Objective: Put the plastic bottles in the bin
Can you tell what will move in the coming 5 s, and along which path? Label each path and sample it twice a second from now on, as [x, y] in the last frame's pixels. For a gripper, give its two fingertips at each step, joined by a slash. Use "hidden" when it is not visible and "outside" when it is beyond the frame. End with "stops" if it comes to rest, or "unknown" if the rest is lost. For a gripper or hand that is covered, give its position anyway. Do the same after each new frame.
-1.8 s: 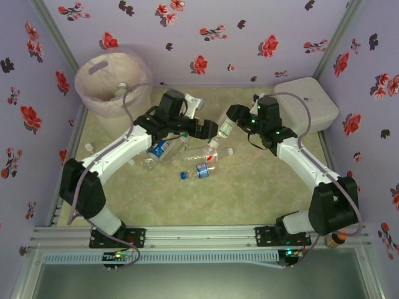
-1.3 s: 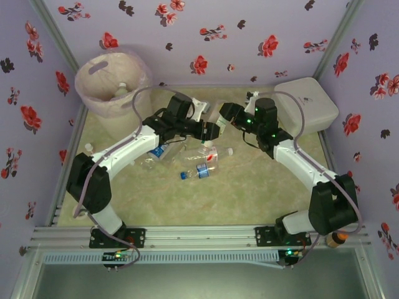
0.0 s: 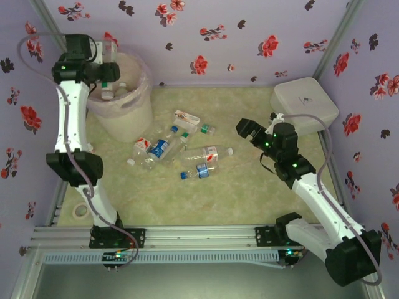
clear bottle with white and green label: [108, 69] [118, 79] [122, 85] hidden hidden [109, 89] stops
clear bottle with red and white label: [206, 155] [206, 155] [206, 155] [206, 155] [206, 155] [207, 153] [216, 145] [220, 140] [214, 141] [214, 140] [209, 127]
robot's left gripper: [101, 73]/[115, 72] [110, 97]/[122, 97] [108, 101]/[130, 101] [97, 85]/[121, 84] [91, 83]/[119, 83] [134, 118]/[158, 124] [146, 116]/[169, 120] [193, 127]/[210, 134] [211, 133]/[222, 138] [213, 134]/[219, 137] [207, 130]/[213, 132]
robot's right gripper: [240, 122]/[255, 131] [242, 128]/[258, 137] [242, 137]/[258, 149] [233, 146]/[246, 164] [220, 143]/[230, 161] [218, 144]/[224, 157] [228, 137]/[232, 145] [229, 121]/[236, 125] [221, 120]/[227, 122] [221, 119]/[229, 122] [247, 119]/[267, 127]

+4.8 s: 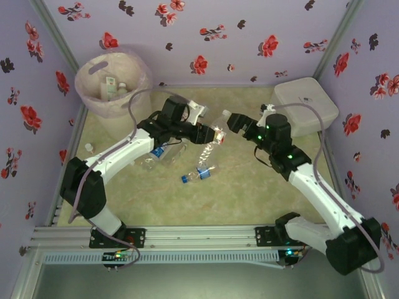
clear bottle with red and white label: [213, 140] [204, 108] [130, 56] [128, 74] [127, 86] stops
small bottle with blue cap and label: [201, 173] [201, 173] [201, 173] [201, 173] [201, 173] [201, 173] [203, 171] [207, 166] [212, 161] [211, 150] [207, 146]
robot's left gripper: [209, 133]/[216, 135] [200, 102]/[206, 105] [114, 46]/[124, 47] [112, 82]/[119, 82] [113, 93]/[133, 93] [96, 81]/[119, 83] [81, 80]/[111, 80] [128, 115]/[152, 119] [157, 126]/[178, 128] [199, 143]/[214, 151] [201, 142]/[217, 152]
robot's right gripper: [231, 116]/[248, 124] [258, 130]/[277, 139] [250, 133]/[270, 142] [248, 136]/[269, 143] [244, 141]/[264, 149] [231, 154]/[249, 168] [211, 154]/[226, 170] [206, 162]/[217, 174] [220, 154]/[226, 161] [212, 136]/[221, 140] [208, 132]/[216, 135]

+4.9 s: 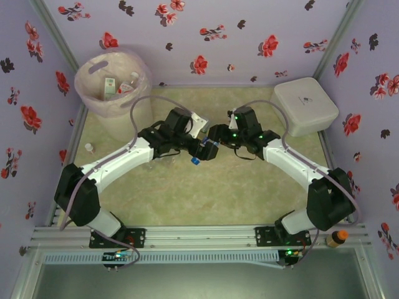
small bottle with blue cap and label: [207, 146] [206, 143] [204, 140] [164, 97] [113, 59] [127, 92] stops
square clear bottle with green neck band: [193, 123] hidden [193, 123] [193, 123] [193, 123] [193, 123] [193, 123] [193, 123] [193, 122] [201, 117] [221, 116]
robot's left gripper: [202, 142]/[217, 151] [202, 143]/[212, 148] [203, 141]/[213, 147] [179, 104]/[190, 109] [105, 62]/[120, 63] [109, 81]/[132, 82] [109, 80]/[132, 81] [111, 92]/[137, 94] [134, 122]/[157, 122] [137, 117]/[159, 116] [168, 111]/[187, 107]
robot's right gripper: [209, 134]/[217, 138] [207, 129]/[214, 133] [212, 124]/[223, 130] [243, 123]/[257, 131] [246, 133]/[260, 141] [247, 134]/[262, 142] [243, 133]/[258, 140] [216, 126]/[227, 123] [202, 135]/[214, 128] [208, 135]/[214, 132] [225, 135]/[233, 134]

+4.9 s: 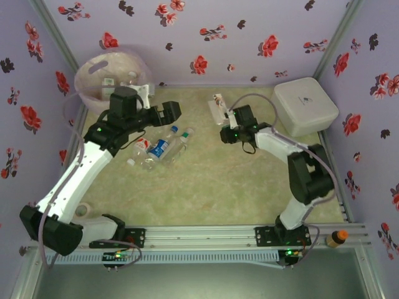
square clear bottle with green neck band: [220, 113] [223, 127] [216, 124] [213, 123] [208, 119] [182, 97] [125, 62] [123, 75] [127, 77] [131, 78] [132, 78]
robot's left gripper: [160, 111]/[180, 107] [189, 118]/[207, 116] [204, 132]/[220, 131] [205, 127]/[221, 125] [207, 127]/[217, 126] [178, 94]/[188, 94] [108, 63]/[121, 62] [114, 86]/[125, 86] [113, 94]/[134, 93] [104, 79]/[128, 79] [111, 90]/[137, 92]
robot's right gripper: [223, 135]/[231, 134] [221, 149]/[228, 148] [212, 148]/[219, 147] [209, 146]/[215, 145] [206, 146]/[212, 144] [210, 148]/[229, 141] [212, 153]/[232, 146] [214, 155]/[233, 148] [213, 156]/[233, 150] [205, 141]/[225, 144] [190, 137]/[203, 146]

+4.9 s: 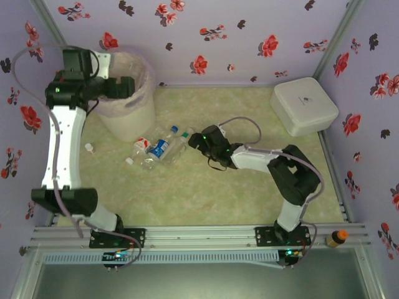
square clear bottle with green neck band: [176, 148] [176, 148] [183, 146] [196, 143] [209, 141] [208, 137] [201, 129] [145, 82] [111, 66] [110, 78] [110, 88]
robot's left gripper: [104, 83]/[130, 84] [126, 116]/[150, 118] [138, 131]/[160, 130] [165, 128]/[183, 129] [195, 135]/[209, 137] [203, 137]/[211, 138] [200, 132]/[207, 133] [139, 81]/[149, 81] [99, 59]/[111, 58] [103, 83]/[117, 84] [100, 80]/[123, 81]
robot's right gripper: [194, 140]/[208, 149] [183, 134]/[194, 143] [185, 134]/[190, 138] [213, 122]/[217, 126] [209, 121]/[211, 123] [208, 116]/[210, 118] [209, 114]/[215, 119] [226, 121]/[238, 124] [229, 129]/[244, 133] [233, 132]/[249, 136] [236, 132]/[253, 137]

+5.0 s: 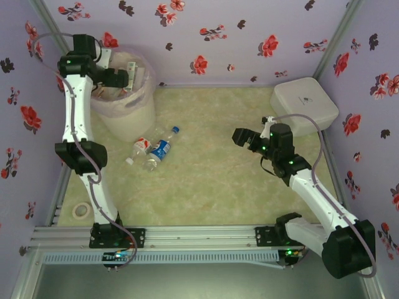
large bottle with blue cap and label: [160, 149] [160, 149] [160, 149] [160, 149] [162, 151] [155, 122] [146, 86] [108, 67] [102, 67] [104, 70] [104, 74]
robot's left gripper: [100, 80]/[123, 81] [98, 81]/[124, 82] [129, 120]/[155, 128] [150, 141]/[170, 147] [156, 147]/[171, 151] [160, 149]/[170, 153] [151, 91]/[164, 94] [92, 63]/[104, 62] [98, 70]/[107, 70] [98, 77]/[110, 77] [94, 79]/[117, 80]
robot's right gripper: [236, 132]/[253, 137] [221, 135]/[236, 142] [234, 123]/[247, 133] [247, 130]/[260, 141] [248, 133]/[262, 145] stops

